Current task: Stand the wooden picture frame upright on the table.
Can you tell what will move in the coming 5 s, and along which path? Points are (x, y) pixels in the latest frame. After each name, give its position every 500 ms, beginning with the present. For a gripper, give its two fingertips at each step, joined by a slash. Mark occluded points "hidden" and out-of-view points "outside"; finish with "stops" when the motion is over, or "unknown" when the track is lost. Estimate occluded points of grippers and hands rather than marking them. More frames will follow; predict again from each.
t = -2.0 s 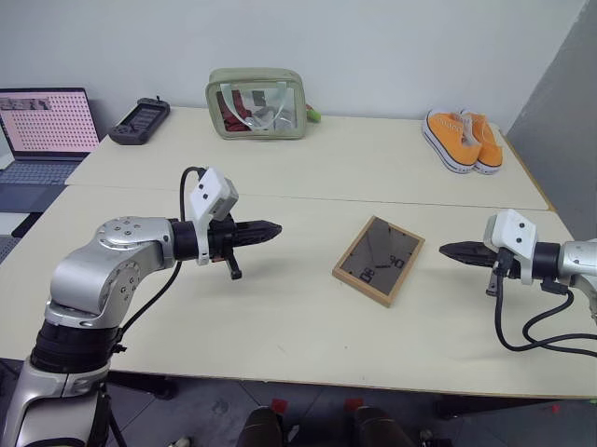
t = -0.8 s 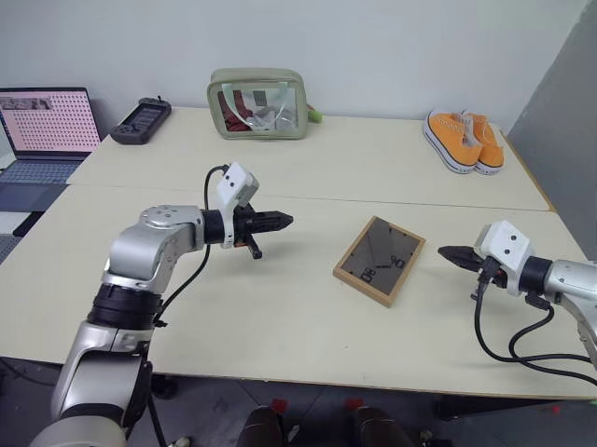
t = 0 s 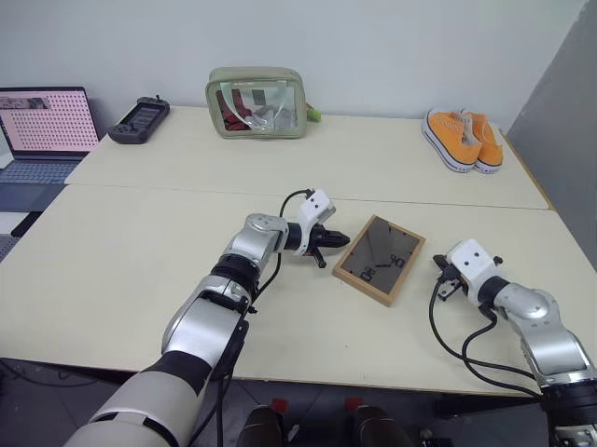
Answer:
wooden picture frame: (379, 261) (377, 259) (374, 258) (361, 259) (363, 259) (363, 259) (363, 259) (363, 259) (363, 259) (358, 258) (351, 255)
left gripper: (350, 240)/(350, 238) (346, 251)/(346, 250) (342, 258)/(342, 256) (335, 254)/(335, 252) (312, 264)/(311, 266) (316, 266)/(313, 268) (330, 261)/(323, 266) (342, 268)/(329, 278) (340, 269)/(326, 278) (341, 270)/(328, 278) (345, 270)/(332, 278)
right gripper: (433, 259)/(435, 256) (414, 250)/(416, 247) (404, 244)/(406, 241) (389, 244)/(391, 242) (405, 261)/(406, 259) (395, 263)/(396, 261) (395, 263)/(396, 261) (391, 260)/(392, 257) (394, 257)/(396, 255) (395, 263)/(397, 261) (383, 266)/(385, 264)

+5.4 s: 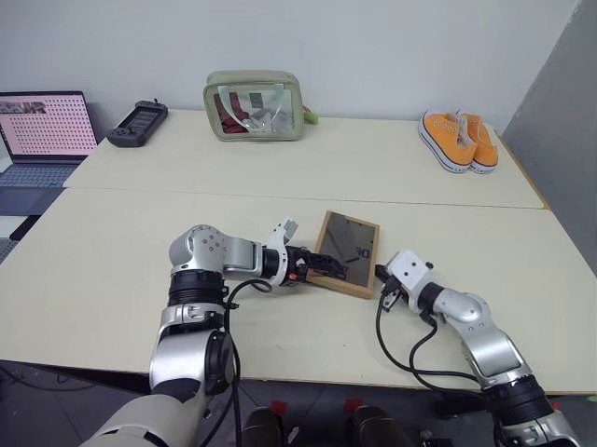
wooden picture frame: (345, 253) (349, 249) (343, 192) (348, 152) (358, 155) (359, 153) (349, 147) (359, 141) (360, 186) (358, 206) (359, 211)
left gripper: (347, 271)/(336, 277) (340, 261)/(334, 267) (328, 221)/(322, 224) (326, 194)/(320, 196) (334, 197)/(327, 197) (336, 195)/(328, 195) (329, 187)/(321, 186) (339, 181)/(332, 184) (338, 213)/(332, 217) (335, 229)/(329, 233) (337, 232)/(331, 236)
right gripper: (374, 269)/(376, 266) (376, 270)/(378, 267) (384, 217)/(392, 210) (376, 149)/(394, 133) (364, 142)/(380, 126) (344, 147)/(375, 117) (346, 154)/(384, 127) (399, 188)/(434, 148) (413, 205)/(431, 166) (398, 205)/(410, 171) (394, 206)/(398, 174)

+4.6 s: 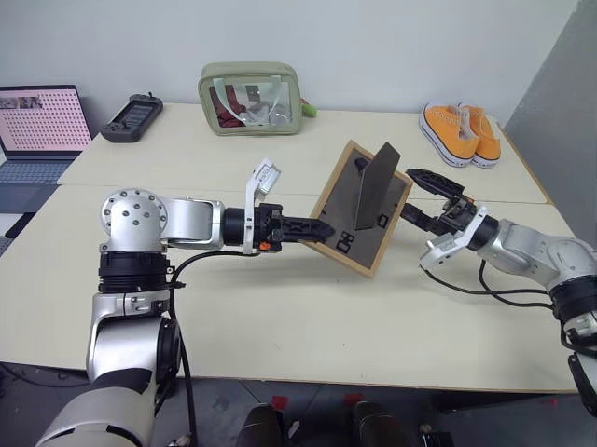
wooden picture frame: (357, 209) (360, 211) (363, 210) (365, 212) (358, 219) (341, 224) (328, 217) (325, 217) (322, 216) (326, 216) (329, 215)
left gripper: (334, 231)/(328, 235) (338, 233)/(332, 237) (338, 231)/(331, 235) (337, 233)/(330, 237) (335, 227)/(327, 234) (322, 197)/(306, 194) (292, 175)/(268, 155) (266, 200)/(241, 180) (241, 225)/(213, 204) (238, 229)/(210, 209) (254, 230)/(229, 210)
right gripper: (394, 205)/(406, 171) (395, 206)/(396, 175) (394, 194)/(394, 177) (394, 191)/(392, 182) (387, 197)/(385, 189) (370, 209)/(369, 197) (352, 219)/(355, 203) (338, 232)/(344, 221) (323, 245)/(333, 238) (327, 252)/(340, 241) (345, 258)/(359, 236)

